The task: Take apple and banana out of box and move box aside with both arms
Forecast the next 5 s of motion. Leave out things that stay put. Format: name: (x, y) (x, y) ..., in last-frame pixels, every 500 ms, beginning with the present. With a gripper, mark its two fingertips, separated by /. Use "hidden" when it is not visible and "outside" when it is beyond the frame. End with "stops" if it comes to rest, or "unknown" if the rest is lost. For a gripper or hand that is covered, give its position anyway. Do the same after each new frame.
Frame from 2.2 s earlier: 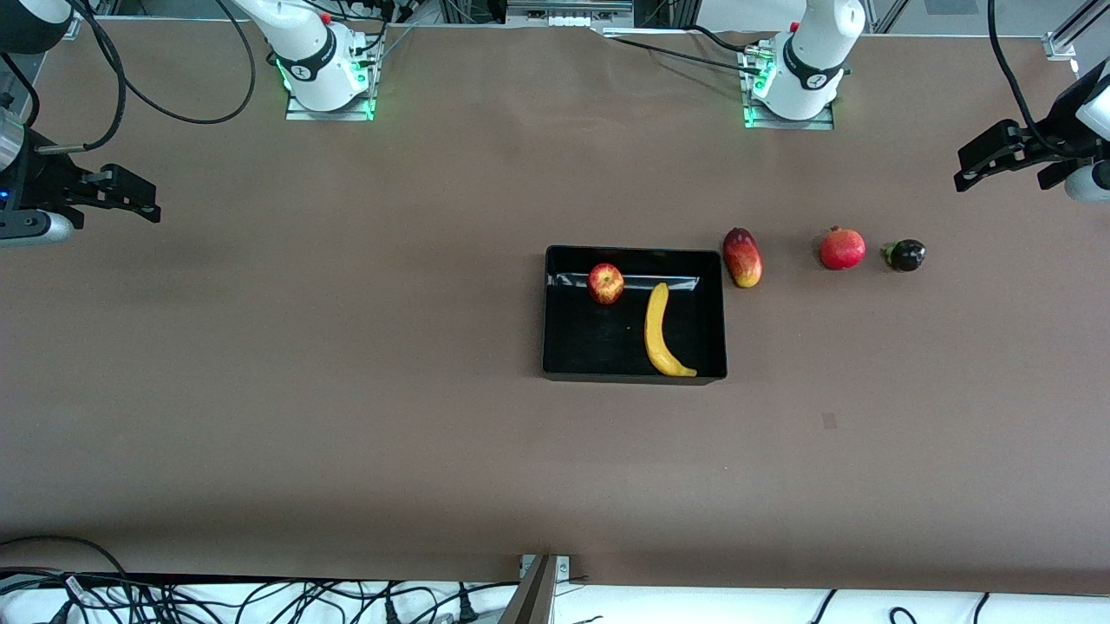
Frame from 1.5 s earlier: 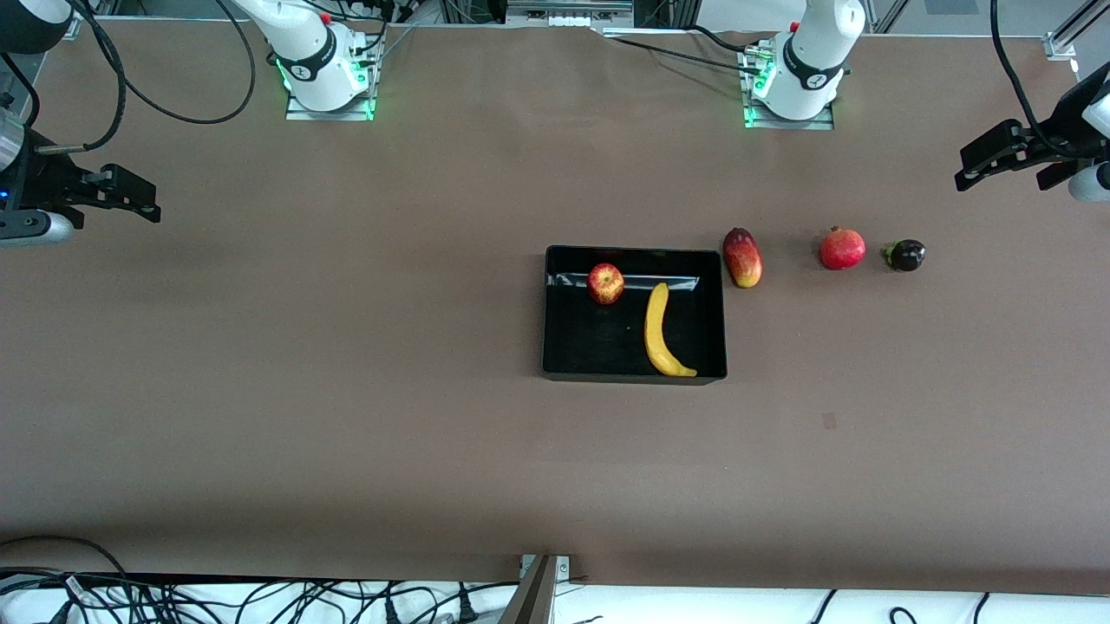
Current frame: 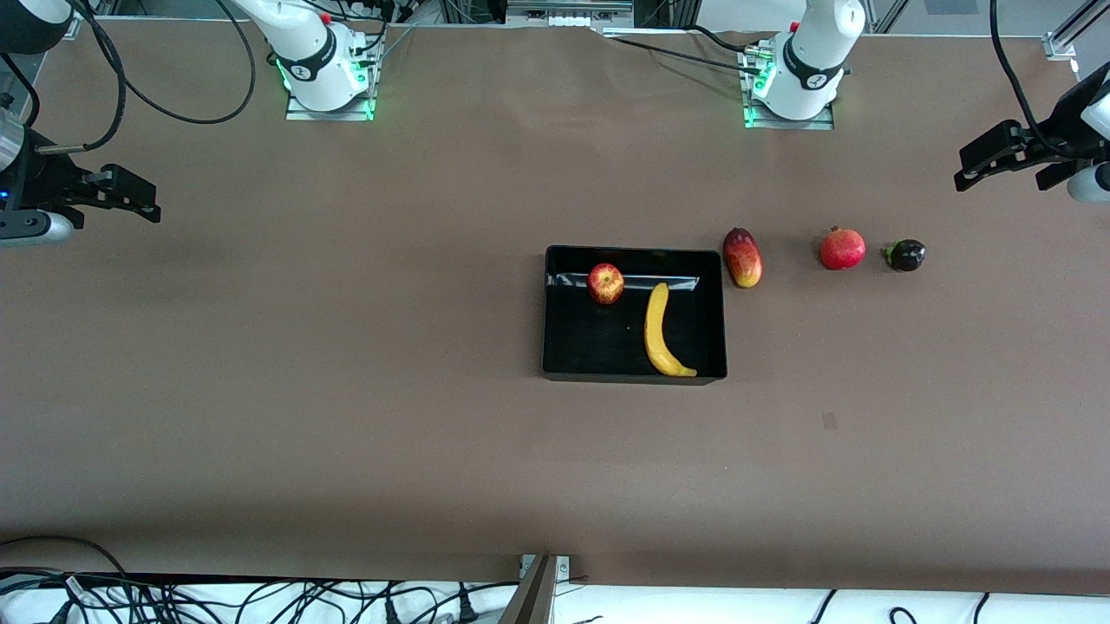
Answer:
robot's left gripper: (959, 184)/(1036, 183) (959, 184)/(1035, 183) (959, 184)/(1035, 183) (959, 184)/(1035, 183) (958, 184)/(1034, 183) (892, 215)/(963, 211) (766, 300)/(823, 280) (654, 329)/(699, 306) (602, 306)/(642, 285) (594, 298)/(633, 277) (590, 296)/(628, 276)

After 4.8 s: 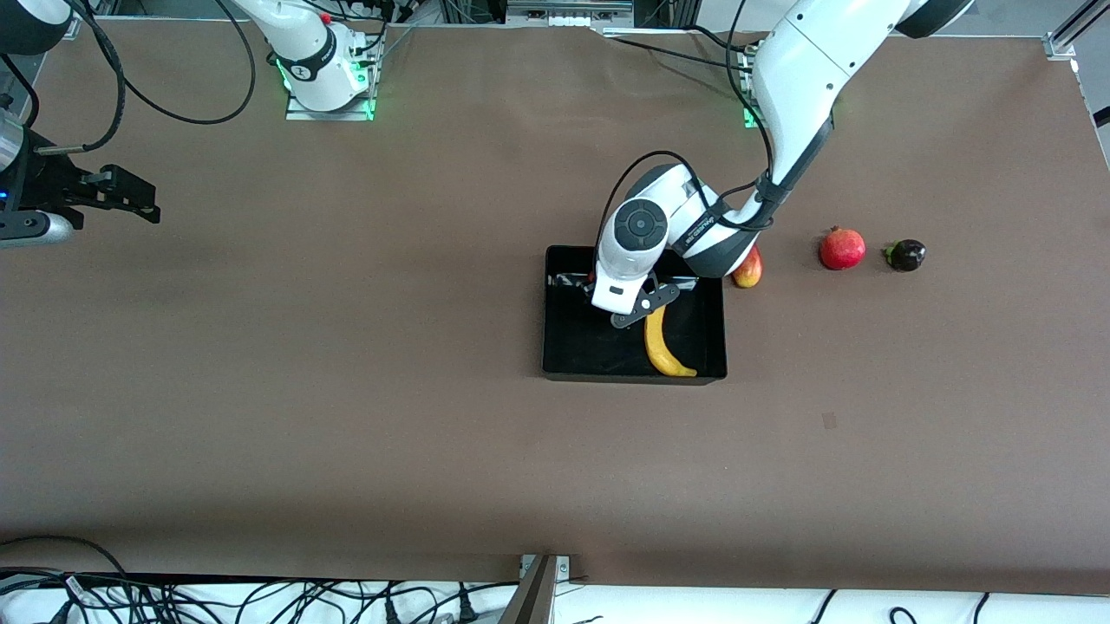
red-yellow apple: hidden hidden hidden (794, 331) (821, 353) (838, 371) stops
robot's left gripper: (592, 297)/(630, 276) (594, 295)/(622, 279) (613, 303)/(640, 288) (741, 341)/(773, 328) (822, 363)/(856, 357) (817, 380)/(850, 376) (807, 367)/(856, 360) (698, 332)/(746, 317) (647, 334)/(690, 318) (634, 338)/(675, 321) (643, 338)/(660, 330)

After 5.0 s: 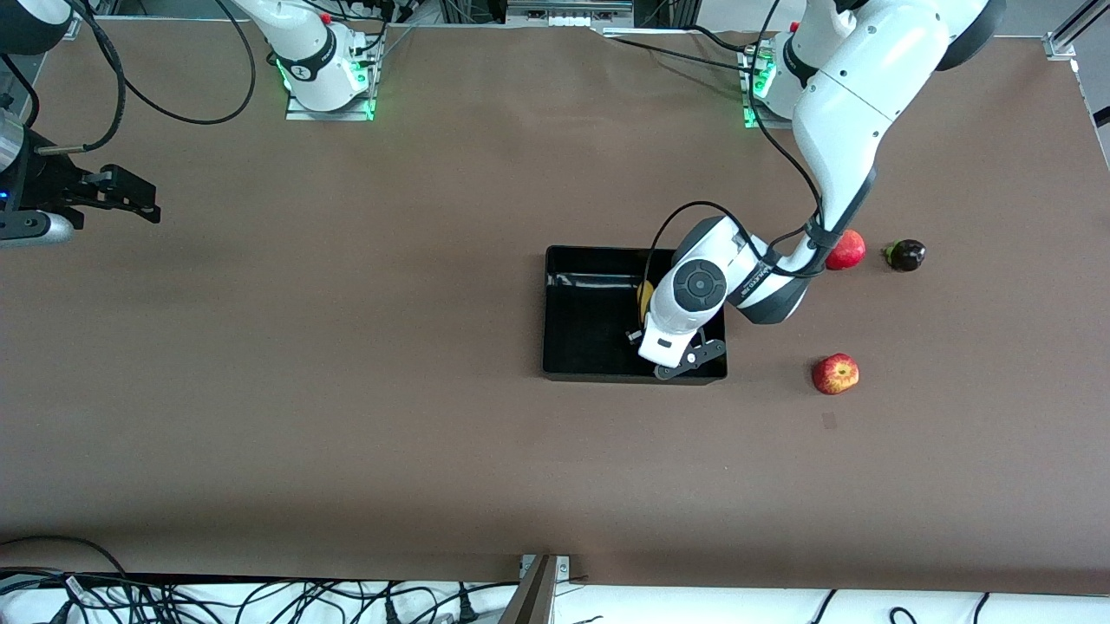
yellow banana: (657, 331) (703, 318) (750, 305) (820, 337) (891, 369) (897, 380) stops
black box: (635, 314) (637, 314) (640, 314) (640, 314) (640, 314) (640, 314) (640, 314) (627, 321) (611, 329) (592, 336) (457, 333)
robot's left gripper: (643, 338)/(661, 330) (652, 334)/(669, 326) (734, 313)/(754, 308) (880, 338)/(900, 337) (877, 373)/(896, 373) (875, 384)/(899, 383) (896, 357)/(951, 356) (931, 268)/(1003, 267) (965, 226)/(1044, 223) (958, 224)/(1037, 223) (956, 226)/(1031, 222)
robot's right gripper: (84, 221)/(154, 216) (84, 221)/(154, 216) (84, 221)/(155, 216) (94, 215)/(163, 209) (164, 223)/(228, 210) (307, 275)/(364, 267) (444, 289)/(495, 286) (528, 289)/(571, 287) (550, 312)/(555, 312) (498, 321)/(501, 321) (360, 324)/(364, 324)

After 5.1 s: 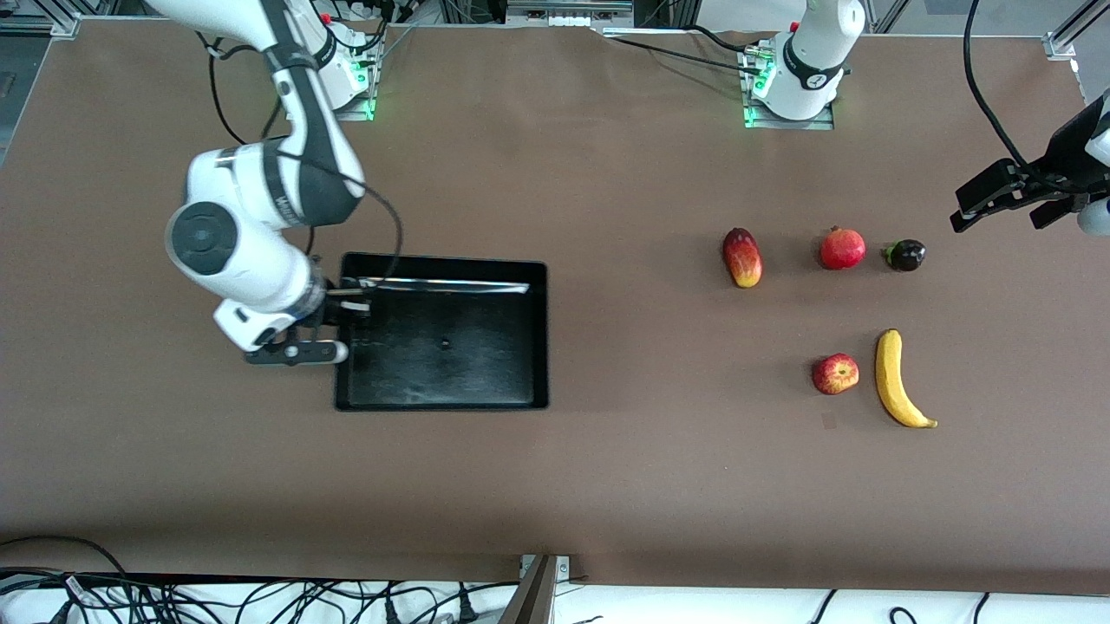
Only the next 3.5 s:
black box: (442, 333) (319, 321) (293, 303) (304, 305) stops
robot's right gripper: (346, 324)/(350, 324) (228, 311)/(232, 311) (215, 295)/(218, 295) (204, 284)/(233, 284) (108, 257)/(167, 252) (79, 223)/(146, 214) (70, 222)/(139, 217) (24, 194)/(98, 193)

